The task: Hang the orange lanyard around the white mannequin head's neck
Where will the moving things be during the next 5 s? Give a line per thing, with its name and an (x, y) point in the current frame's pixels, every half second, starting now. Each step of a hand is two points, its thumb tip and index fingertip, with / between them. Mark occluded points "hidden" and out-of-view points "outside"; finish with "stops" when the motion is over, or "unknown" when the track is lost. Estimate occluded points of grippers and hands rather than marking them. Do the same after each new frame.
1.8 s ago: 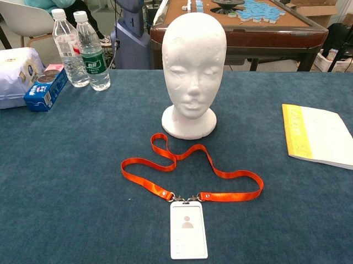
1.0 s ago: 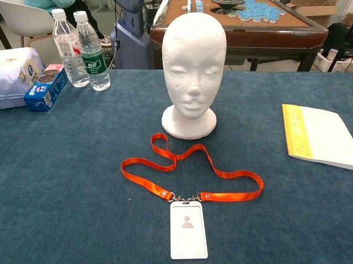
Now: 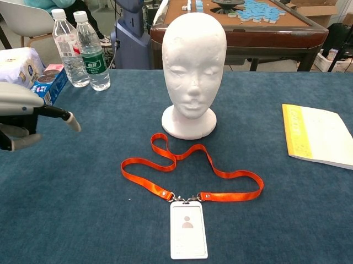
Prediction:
orange lanyard with white badge: (190, 196) (190, 196) (190, 196) (187, 195) (184, 194) (181, 194) (176, 192) (171, 187) (174, 186) (178, 186) (178, 186)
left robot hand: (40, 136)/(79, 130) (71, 154)/(106, 149) (95, 169)/(126, 165) (89, 168)/(119, 166) (83, 168)/(114, 166) (79, 168)/(109, 166) (71, 168)/(102, 165) (60, 168)/(92, 165) (48, 167)/(81, 163) (40, 163)/(77, 153) (49, 148)/(85, 123)
right robot hand: outside outside outside (344, 105)/(304, 108) (297, 141)/(252, 148) (266, 163)/(233, 174) (273, 171)/(242, 179) (291, 174)/(260, 180) (312, 173)/(275, 177) (316, 185)/(275, 161) (324, 158)/(282, 106)

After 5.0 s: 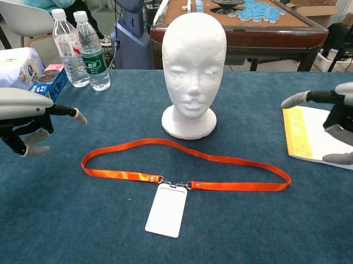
left robot hand: (49, 148)/(85, 123) (71, 147)/(89, 126) (89, 143)/(98, 129) (108, 143)/(104, 134) (115, 148)/(109, 140) (112, 151)/(108, 145) (111, 150)/(105, 147) (107, 150)/(102, 147) stops
right robot hand: (324, 158)/(282, 106) (346, 129)/(307, 75) (350, 134)/(310, 81) (352, 139)/(315, 85) (352, 143)/(321, 90) (352, 145)/(325, 92) (352, 147)/(326, 93) (352, 149)/(321, 95) (320, 150)/(295, 116) (278, 151)/(270, 135) (251, 155)/(251, 144)

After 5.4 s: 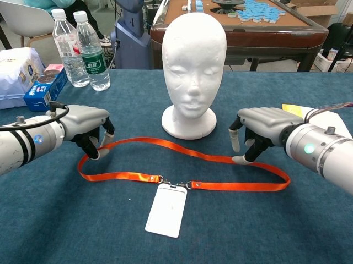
orange lanyard with white badge: (176, 186) (176, 186) (176, 186) (176, 182) (175, 168) (169, 143) (169, 118) (181, 107) (183, 92) (182, 83) (177, 83)
left robot hand: (108, 151)/(102, 147) (107, 151)/(101, 147) (106, 151)/(101, 147) (105, 142)/(100, 139) (100, 114)/(96, 110) (95, 63)/(91, 59) (101, 27)/(97, 23) (119, 19)/(114, 16) (131, 11)/(126, 8) (137, 10)/(132, 7) (133, 15)/(129, 12)
right robot hand: (233, 159)/(237, 151) (225, 161)/(229, 155) (223, 162)/(228, 158) (225, 147)/(231, 144) (238, 108)/(244, 105) (260, 49)/(268, 45) (274, 11)/(282, 7) (279, 1)/(286, 0) (263, 0)/(269, 0) (252, 0)/(258, 0) (243, 1)/(249, 0)

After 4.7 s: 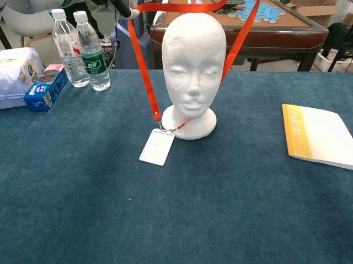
orange lanyard with white badge: (181, 83) (175, 83) (170, 88) (168, 95) (165, 115) (162, 123) stops
left robot hand: (138, 12)/(133, 9) (130, 17)/(126, 14) (126, 22)/(122, 18) (127, 23)/(122, 18) (134, 7)/(127, 5) (90, 0)/(94, 0) outside outside outside outside (58, 130)/(90, 119)
right robot hand: (249, 0)/(255, 0) (239, 1)/(245, 0) (235, 5)/(240, 2) (234, 12)/(238, 7) (237, 17)/(239, 2) (251, 12)/(259, 0) (296, 16)/(304, 4) (350, 32)/(352, 19) outside outside outside

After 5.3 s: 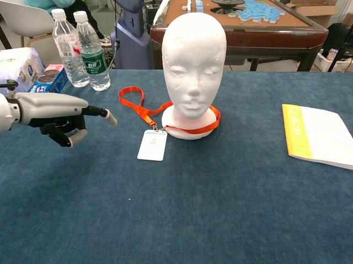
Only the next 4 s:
orange lanyard with white badge: (162, 124) (162, 124) (162, 124) (163, 130) (165, 143) (166, 148) stops
left robot hand: (86, 132)/(115, 123) (110, 136)/(137, 126) (125, 138)/(148, 126) (127, 147)/(150, 135) (127, 162)/(153, 151) (102, 159)/(133, 146) (28, 130)/(66, 113) outside outside

